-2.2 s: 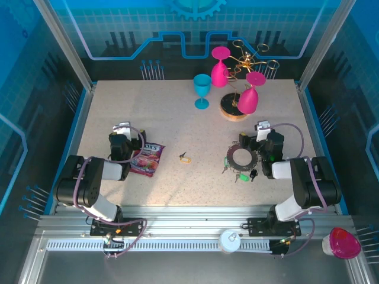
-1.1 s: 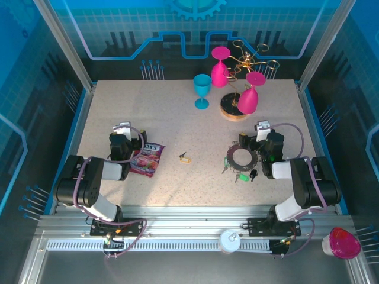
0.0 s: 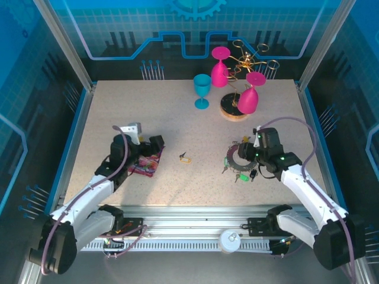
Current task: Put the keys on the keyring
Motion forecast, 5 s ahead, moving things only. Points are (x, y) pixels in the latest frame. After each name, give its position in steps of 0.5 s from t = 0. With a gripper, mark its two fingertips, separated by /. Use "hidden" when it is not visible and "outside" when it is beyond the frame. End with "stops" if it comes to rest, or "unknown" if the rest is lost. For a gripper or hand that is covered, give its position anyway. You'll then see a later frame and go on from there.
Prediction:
large metal keyring disc with tagged keys: (242, 159) (242, 159) (242, 159) (242, 159) (242, 159) (242, 159) (242, 158) (238, 157) (228, 156) (222, 156) (217, 156)
robot's left gripper: (143, 138)/(161, 137) (172, 161)/(189, 160) (185, 159)/(202, 157) (189, 158)/(207, 156) (186, 155)/(204, 153) (185, 155)/(203, 152) (185, 156)/(203, 153) (182, 155)/(200, 152) (177, 140)/(196, 146) (183, 137)/(192, 148) (202, 141)/(203, 146)
robot's right gripper: (241, 149)/(250, 150) (244, 170)/(249, 170) (243, 162)/(250, 163) (231, 143)/(237, 143) (229, 142)/(233, 141) (232, 142)/(235, 141) (233, 143)/(235, 142) (231, 141)/(232, 141) (213, 144)/(213, 144) (211, 145)/(211, 144) (209, 144)/(209, 144)

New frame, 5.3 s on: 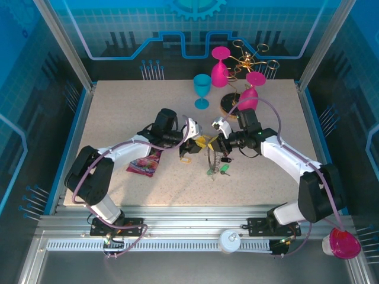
large metal keyring disc with tagged keys: (214, 156) (211, 156) (207, 156) (205, 155) (205, 152) (206, 150) (205, 151) (205, 152) (202, 154) stops
robot's right gripper: (209, 145)/(209, 145) (208, 145)/(208, 145) (208, 145)/(208, 144) (208, 143)/(212, 138) (216, 144)/(219, 137) (210, 144)/(211, 139) (207, 143)/(207, 141) (207, 143)/(207, 142) (203, 144)/(203, 144) (207, 151)/(208, 143) (204, 146)/(205, 140)

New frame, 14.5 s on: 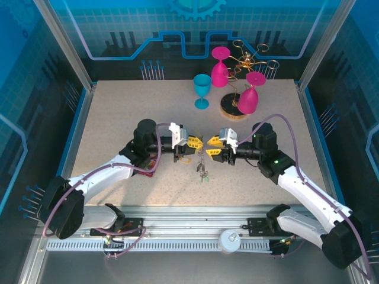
large metal keyring disc with tagged keys: (201, 155) (201, 153) (203, 154) (204, 155) (202, 158) (201, 160) (201, 158) (202, 157) (205, 153) (206, 144) (207, 140)
robot's left gripper: (203, 145)/(203, 145) (204, 143)/(204, 143) (204, 143)/(204, 144) (203, 145)/(203, 147) (201, 149)/(201, 149) (200, 151)/(200, 151) (200, 147)/(200, 147) (200, 146)/(200, 147) (203, 141)/(203, 141) (205, 130)/(205, 131) (204, 129)/(204, 129)
robot's right gripper: (207, 151)/(208, 143) (205, 147)/(206, 142) (205, 144)/(205, 144) (204, 146)/(204, 145) (203, 149)/(203, 147) (215, 141)/(222, 131) (215, 140)/(222, 131) (211, 147)/(215, 137) (216, 147)/(220, 142) (220, 146)/(224, 145) (208, 155)/(213, 154)

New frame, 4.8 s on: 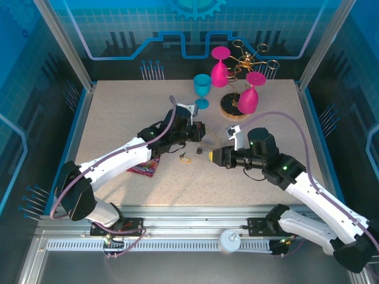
large metal keyring disc with tagged keys: (208, 140) (206, 140) (205, 138) (204, 137) (207, 141) (212, 148) (208, 153) (205, 156) (206, 156) (204, 157) (203, 158)
robot's left gripper: (204, 129)/(204, 129) (204, 129)/(204, 129) (205, 130)/(205, 130) (205, 130)/(205, 130) (197, 135)/(206, 131) (187, 122)/(198, 128) (196, 141)/(199, 151) (201, 141)/(202, 149) (204, 143)/(204, 148) (203, 148)/(203, 148) (203, 148)/(203, 148)
robot's right gripper: (210, 154)/(214, 153) (207, 145)/(215, 145) (208, 133)/(213, 135) (211, 130)/(211, 131) (215, 140)/(215, 140) (217, 139)/(217, 138) (211, 144)/(211, 143) (208, 146)/(208, 145) (205, 146)/(205, 145) (204, 147)/(204, 147) (208, 150)/(209, 142)

